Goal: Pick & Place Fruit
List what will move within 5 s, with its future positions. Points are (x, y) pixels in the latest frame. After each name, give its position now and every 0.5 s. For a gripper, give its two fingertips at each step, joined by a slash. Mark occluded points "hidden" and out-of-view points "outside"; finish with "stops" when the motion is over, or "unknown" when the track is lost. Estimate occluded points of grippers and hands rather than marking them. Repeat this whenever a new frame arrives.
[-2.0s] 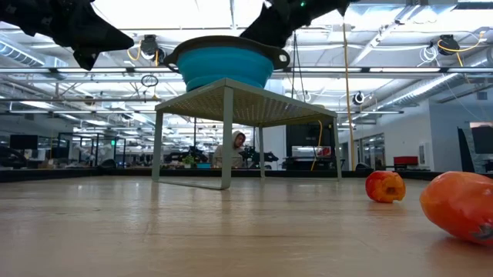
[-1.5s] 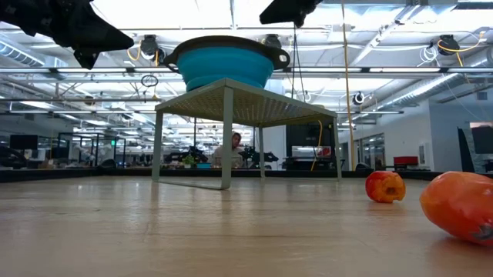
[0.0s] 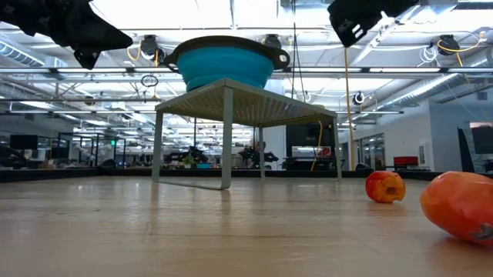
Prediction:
robot's right gripper: (334, 9)/(334, 9) (391, 17)/(391, 17) (411, 45)/(409, 46) (405, 80)/(392, 84) (419, 91)/(377, 101) (417, 89)/(359, 97) (407, 116)/(346, 119) (416, 157)/(351, 150) (407, 160)/(345, 151) (405, 184)/(343, 172) (410, 192)/(355, 181)

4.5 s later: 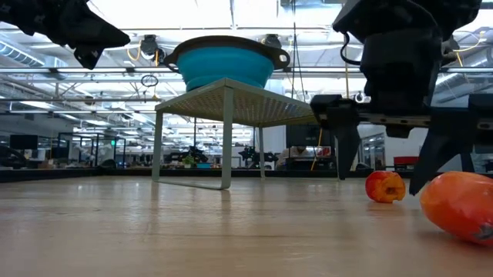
small red-yellow fruit: (385, 187) (384, 187) (385, 187) (371, 170) (317, 91) (285, 19) hidden hidden hidden hidden (255, 18)
robot's right gripper: (405, 184)/(343, 172) (410, 192)/(355, 181) (401, 190)/(364, 183) (389, 184)/(365, 179) (326, 97)/(309, 95) (284, 5)/(273, 8) outside outside outside (248, 5)/(249, 8) (251, 15)/(253, 19)

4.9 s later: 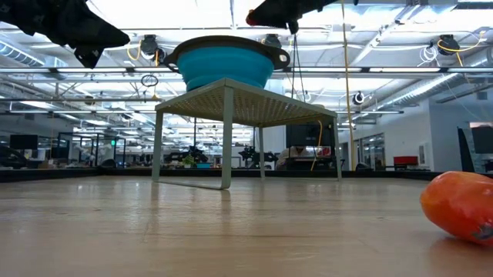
robot's right gripper: (251, 13)/(253, 18) (251, 18)/(253, 23) (237, 42)/(239, 46) (235, 52)/(236, 57) (238, 56)/(240, 62) (239, 57)/(242, 65) (243, 41)/(245, 50) (258, 24)/(258, 25) (286, 16)/(286, 16) (328, 10)/(328, 11) (363, 16)/(363, 16)

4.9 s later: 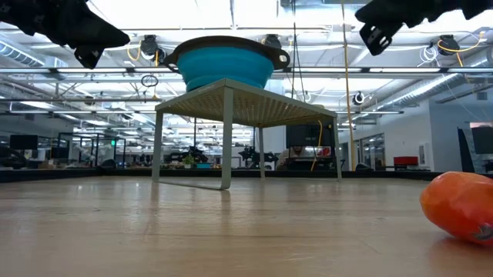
robot's right gripper: (358, 14)/(358, 14) (380, 22)/(380, 22) outside outside outside outside outside outside outside/(490, 82) outside/(491, 142) outside/(483, 143)

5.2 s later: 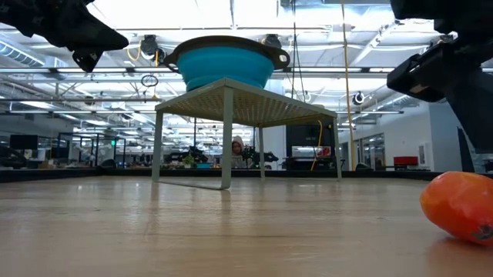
orange-red peach: hidden hidden hidden hidden (491, 146) (441, 31) hidden hidden hidden hidden hidden
robot's right gripper: outside/(484, 143) outside outside/(491, 203) outside outside/(486, 169) (444, 29)/(419, 49) outside outside outside outside outside

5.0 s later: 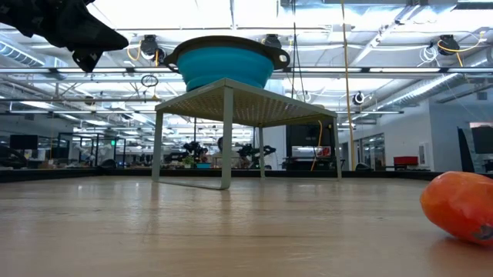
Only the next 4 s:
orange-red peach: hidden hidden hidden hidden hidden hidden (266, 3) (257, 8) (240, 22)
robot's right gripper: outside outside outside outside outside outside outside outside/(255, 6) (232, 14)/(234, 21)

